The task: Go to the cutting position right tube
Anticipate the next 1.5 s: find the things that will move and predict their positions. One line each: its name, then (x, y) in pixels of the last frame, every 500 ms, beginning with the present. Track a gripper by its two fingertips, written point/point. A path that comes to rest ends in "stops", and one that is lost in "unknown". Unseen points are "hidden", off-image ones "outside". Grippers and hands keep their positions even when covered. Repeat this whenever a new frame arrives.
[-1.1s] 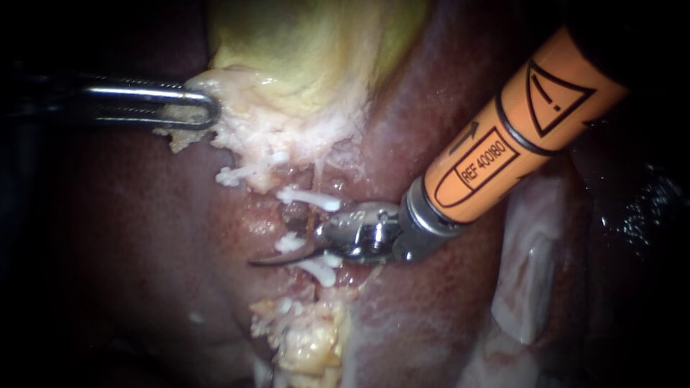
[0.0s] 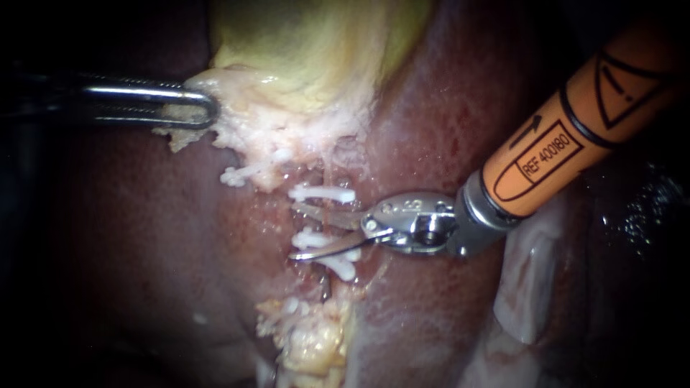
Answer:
right gripper (curved scissors): (292, 205)/(290, 258) (273, 209)/(273, 260) (259, 213)/(261, 262) (253, 213)/(256, 264)

